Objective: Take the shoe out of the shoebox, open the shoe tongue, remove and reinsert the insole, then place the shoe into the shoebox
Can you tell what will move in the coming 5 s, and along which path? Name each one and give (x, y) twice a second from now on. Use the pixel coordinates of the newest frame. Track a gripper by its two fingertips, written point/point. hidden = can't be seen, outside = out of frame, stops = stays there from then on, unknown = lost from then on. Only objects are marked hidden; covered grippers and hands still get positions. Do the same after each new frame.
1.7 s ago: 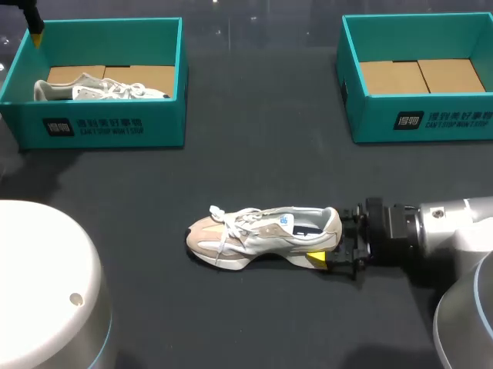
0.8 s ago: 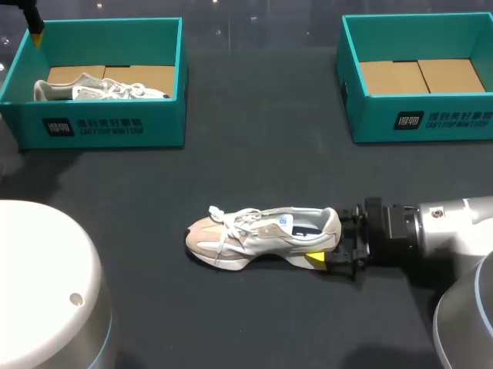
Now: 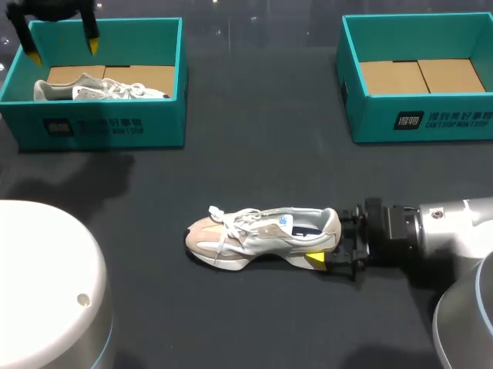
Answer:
robot's left gripper: (88, 54)/(43, 65) (89, 55)/(48, 72) (114, 86)/(88, 112) (127, 106)/(125, 135) (138, 115)/(153, 143) (177, 160)/(213, 180) (176, 164)/(213, 181) (210, 206)/(258, 213) (226, 208)/(274, 214) (242, 213)/(288, 216) (255, 212)/(302, 215)

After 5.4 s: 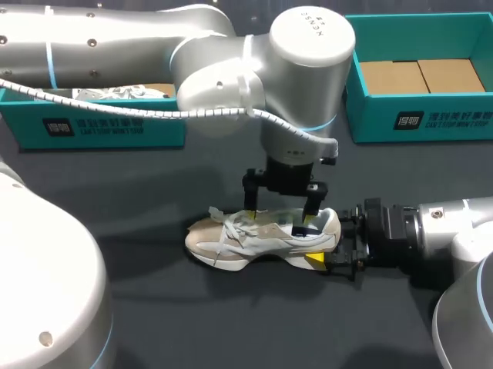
robot's left gripper: (257, 216)/(302, 219) (257, 220)/(301, 226) (250, 225)/(292, 234) (252, 224)/(280, 229) (260, 223)/(271, 224) (252, 217)/(253, 217) (219, 224)/(220, 223) (200, 230)/(202, 230) (189, 230)/(202, 228) (187, 224)/(207, 224) (201, 192)/(227, 195)

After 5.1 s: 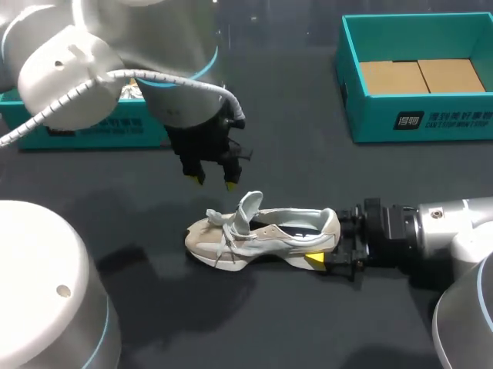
robot's left gripper: (204, 184)/(229, 188) (243, 165)/(260, 172) (293, 184)/(293, 185) (300, 204)/(300, 204) (307, 214)/(307, 214) (305, 221)/(305, 221) (294, 238)/(294, 238) (281, 243)/(281, 243) (278, 238)/(276, 250) (280, 236)/(280, 247) (280, 237)/(280, 240)

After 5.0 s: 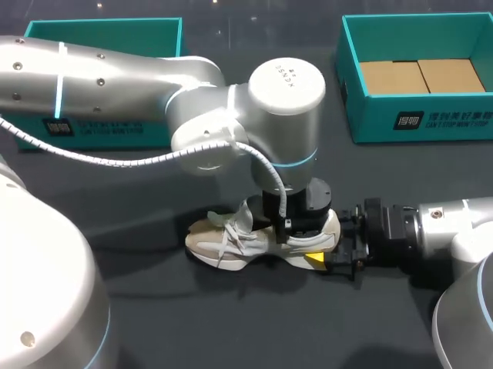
blue insole: (267, 239) (267, 233) (268, 230) (271, 227) (267, 223) (274, 217) (287, 216) (288, 219) (288, 218) (293, 210) (311, 189)
robot's left gripper: (280, 237)/(280, 240) (272, 230)/(272, 231) (282, 219)/(281, 220) (287, 216)/(287, 218) (274, 215)/(274, 216) (284, 207)/(284, 208) (308, 203)/(308, 205) (307, 202)/(309, 220) (313, 205)/(316, 222) (320, 207)/(320, 209) (339, 178)/(338, 180)

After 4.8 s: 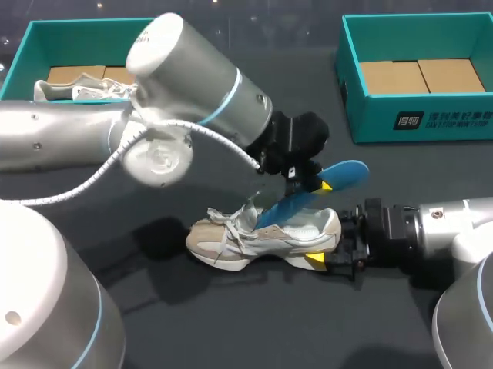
blue insole: (300, 201) (322, 176) (331, 160) (354, 107) (333, 111) (312, 115) (289, 135) (265, 157) (256, 162) stops
robot's left gripper: (327, 189)/(327, 191) (353, 168)/(353, 170) (366, 155)/(366, 157) (381, 92)/(381, 94) (368, 70)/(369, 72) (339, 65)/(339, 67) (311, 111)/(311, 112) (282, 131)/(282, 133) (276, 137)/(276, 139) stops
robot's right gripper: (306, 258)/(308, 227) (306, 258)/(308, 228) (306, 258)/(308, 228) (306, 258)/(308, 228) (306, 258)/(308, 228) (306, 258)/(308, 228) (306, 258)/(308, 228) (306, 258)/(308, 228) (306, 258)/(308, 228) (313, 258)/(317, 222) (334, 257)/(335, 220)

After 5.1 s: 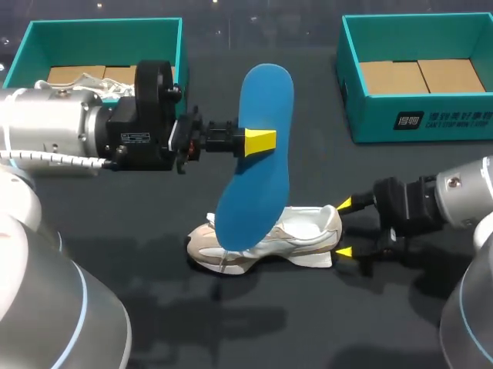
white and beige sneaker: (266, 241) (266, 241) (266, 241) (266, 241) (266, 241) (266, 241) (266, 241) (266, 241) (266, 241) (271, 236) (277, 231)
robot's right gripper: (338, 255)/(338, 217) (347, 250)/(345, 213) (329, 241)/(332, 204) (327, 240)/(331, 203) (311, 227)/(315, 190) (299, 226)/(303, 190) (285, 228)/(289, 193) (280, 229)/(281, 207) (282, 228)/(282, 222) (283, 227)/(283, 225) (296, 226)/(297, 224)

